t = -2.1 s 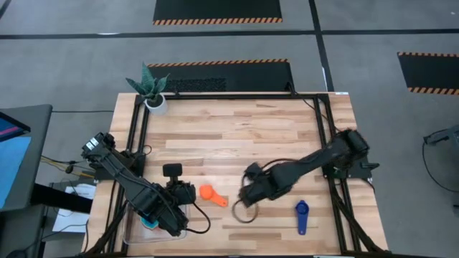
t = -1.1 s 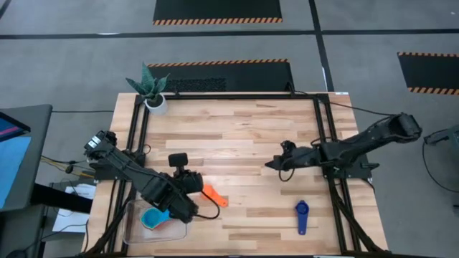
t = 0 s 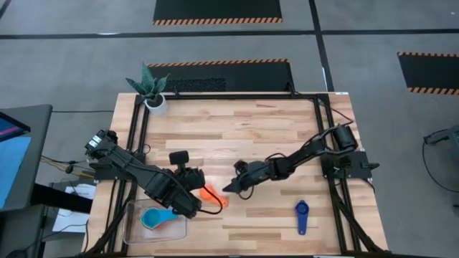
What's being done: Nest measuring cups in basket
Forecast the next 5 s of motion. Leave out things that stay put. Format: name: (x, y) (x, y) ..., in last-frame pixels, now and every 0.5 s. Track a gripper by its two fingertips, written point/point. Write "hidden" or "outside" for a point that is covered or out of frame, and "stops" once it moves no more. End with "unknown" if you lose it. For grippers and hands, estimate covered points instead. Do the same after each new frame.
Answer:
robot's right gripper: (222, 190)/(224, 189) (219, 197)/(225, 197) (220, 199)/(226, 199) (224, 197)/(231, 196) (225, 198)/(233, 196) (224, 202)/(232, 201) (223, 201)/(231, 200) (216, 205)/(224, 204) (206, 212)/(214, 212) stops

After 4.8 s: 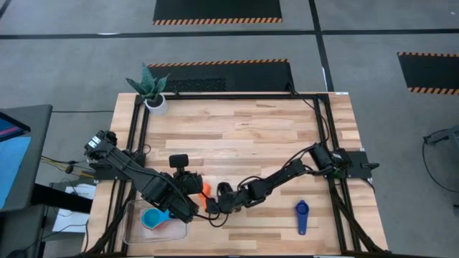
robot's right gripper: (205, 211)/(214, 211) (204, 211)/(213, 211) (205, 209)/(211, 209) (206, 211)/(211, 211) (206, 211)/(211, 211) (206, 212)/(211, 212) (205, 216)/(211, 216) (191, 229)/(195, 227) (200, 224)/(206, 222) (207, 216)/(212, 212) (204, 222)/(206, 216)

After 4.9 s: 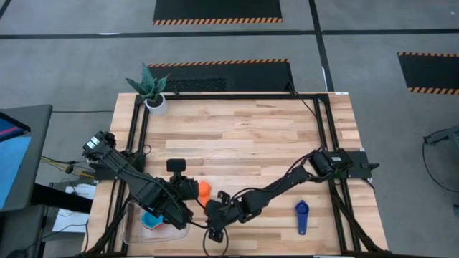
robot's left gripper: (189, 182)/(189, 183) (180, 189)/(180, 190) (158, 177)/(158, 178) stops
robot's right gripper: (205, 222)/(207, 215) (208, 225)/(208, 219) (192, 203)/(191, 196) (186, 187)/(186, 180) (188, 201)/(187, 194) (198, 212)/(197, 206) (201, 217)/(199, 211) (202, 220)/(199, 209) (206, 220)/(202, 208) stops

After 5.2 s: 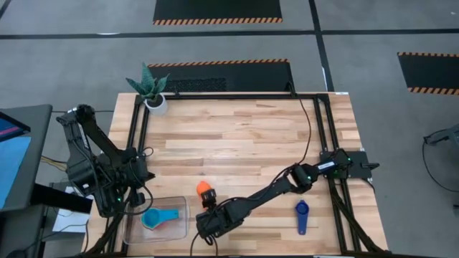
orange measuring cup: (204, 195) (204, 195) (204, 194) (204, 191) (205, 186) (197, 183) (183, 183) (172, 196) (168, 219) (168, 210) (165, 204)
robot's right gripper: (207, 216)/(203, 204) (206, 213)/(204, 202) (206, 212)/(205, 205) (205, 209)/(205, 206) (205, 202)/(205, 202) (203, 185)/(203, 185) (193, 178)/(193, 178) (178, 199)/(178, 199) (176, 217)/(176, 217) (182, 198)/(182, 198) (177, 194)/(177, 194)

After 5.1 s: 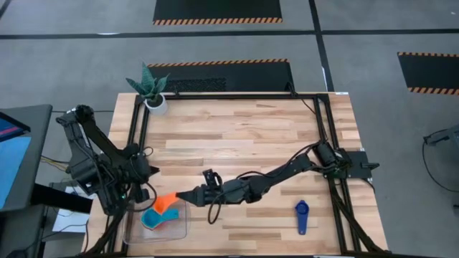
orange measuring cup: (165, 203) (148, 223) (145, 223) (147, 220) (149, 220) (149, 220) (149, 219) (152, 217) (156, 216) stops
robot's right gripper: (176, 195)/(176, 195) (155, 216)/(155, 216) (156, 213)/(156, 213) (156, 211)/(156, 211) (157, 210)/(157, 210) (157, 209)/(158, 209) (157, 207)/(157, 208) (155, 205)/(156, 206) (153, 207)/(155, 207) (154, 215)/(152, 215) (174, 243)/(169, 239)

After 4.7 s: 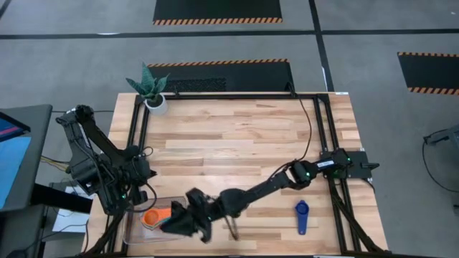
dark blue measuring cup: (302, 216) (302, 216) (302, 216) (302, 216) (302, 216) (302, 216) (301, 217) (294, 217) (258, 210) (202, 196) (171, 205)
robot's left gripper: (156, 173)/(156, 174) (156, 173)/(156, 174) (158, 172)/(159, 173) (163, 164)/(164, 165) (170, 161)/(170, 161) (174, 165)/(175, 166) (176, 167)/(177, 168) (177, 169)/(178, 169) (176, 172)/(176, 172) (164, 181)/(165, 182) (152, 190)/(152, 190)
robot's right gripper: (163, 228)/(159, 225) (171, 248)/(167, 244) (206, 179)/(207, 176) (260, 159)/(261, 156) (279, 173)/(281, 171) (296, 194)/(298, 191) (304, 209)/(311, 203) (295, 212)/(302, 208) (258, 199)/(258, 199) (201, 185)/(201, 185) (167, 196)/(167, 195)

